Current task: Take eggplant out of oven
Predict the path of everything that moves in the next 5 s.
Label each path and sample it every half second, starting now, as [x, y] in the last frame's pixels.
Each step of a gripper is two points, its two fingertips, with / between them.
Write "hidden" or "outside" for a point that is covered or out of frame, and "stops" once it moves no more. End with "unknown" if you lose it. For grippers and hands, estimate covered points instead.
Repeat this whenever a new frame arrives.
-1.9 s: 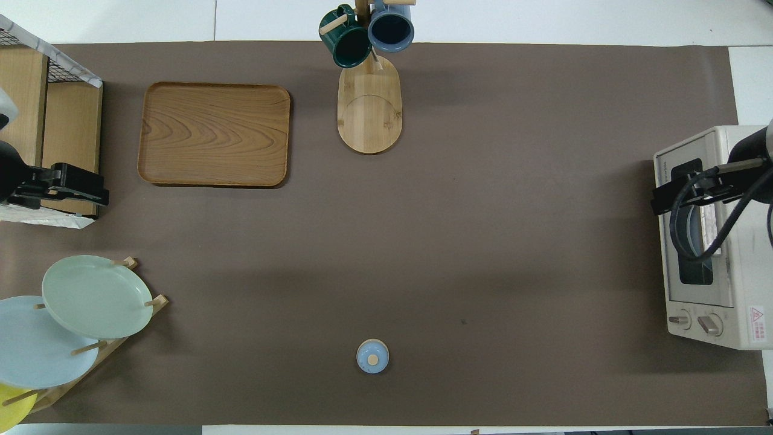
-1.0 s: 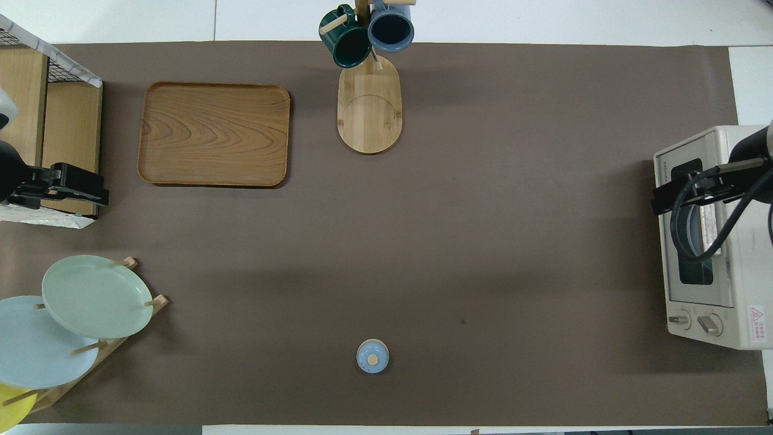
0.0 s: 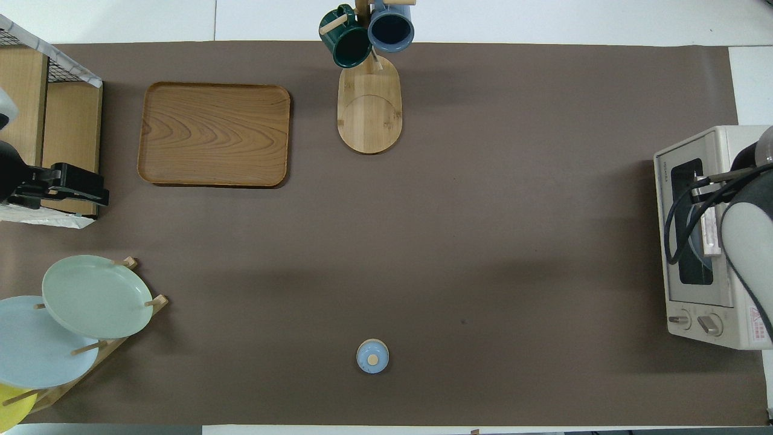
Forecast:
toaster oven door: [694, 221] [694, 221] [694, 221] [689, 221] [661, 223] [638, 224] [628, 227] stops
robot's right gripper: [709, 200]/[708, 200] [719, 200]/[718, 201] [710, 207]/[709, 207] [707, 209]/[706, 209] [655, 211]/[654, 211] [592, 215]/[591, 215] [578, 218]/[577, 218] [599, 205]/[586, 206] [649, 214]/[625, 216] [643, 224]/[630, 225] [619, 223]/[618, 223]

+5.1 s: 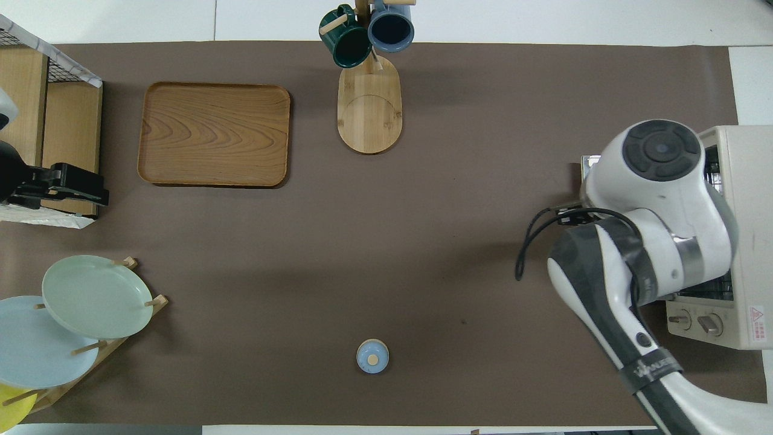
toaster oven door: [627, 227] [627, 227] [627, 227] [627, 227] [627, 227] [627, 227] [627, 227] [627, 227] [627, 227] [644, 223] [685, 221]
light blue plate: hidden [475, 233] [380, 243] [368, 239] stops
dark purple eggplant: hidden [491, 223] [401, 237] [379, 236] hidden [363, 238] [365, 238] [365, 238] [365, 238] hidden [315, 201]
robot's left gripper: [100, 196]/[36, 201] [99, 196]/[34, 201] [98, 196]/[34, 201] [98, 195]/[34, 200] [100, 192]/[36, 197] [208, 199]/[150, 207] [354, 215]/[305, 221] [390, 229]/[347, 231] [386, 237]/[346, 237] [373, 236]/[359, 236] [327, 199]/[313, 201]
robot's right gripper: [588, 219]/[587, 219] [419, 233]/[417, 233] [340, 240]/[339, 240] [329, 234]/[317, 233] [418, 207]/[410, 207] [539, 214]/[538, 214] [560, 226]/[560, 226] [573, 226]/[573, 226] [578, 224]/[577, 224] [614, 212]/[614, 212] [688, 211]/[687, 211]

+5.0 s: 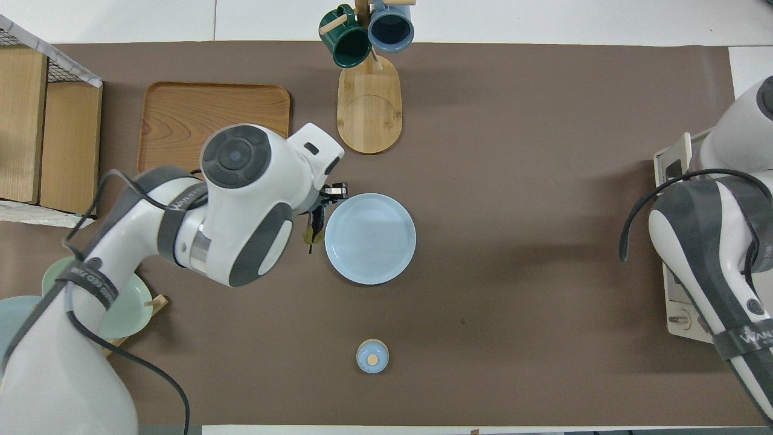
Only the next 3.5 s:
dark purple eggplant: [315, 201] [205, 147] [205, 128] [209, 131] stops
robot's left gripper: [327, 199]/[313, 201] [213, 149]/[199, 150] [215, 128]/[202, 129] [219, 130]/[201, 130] [211, 120]/[167, 123] [124, 139]/[65, 146] [103, 202]/[39, 211] [121, 211]/[57, 218]
robot's right gripper: [688, 211]/[687, 211] [708, 221]/[707, 221] [709, 207]/[695, 209] [730, 204]/[668, 215] [721, 205]/[655, 214] [732, 205]/[665, 212] stops

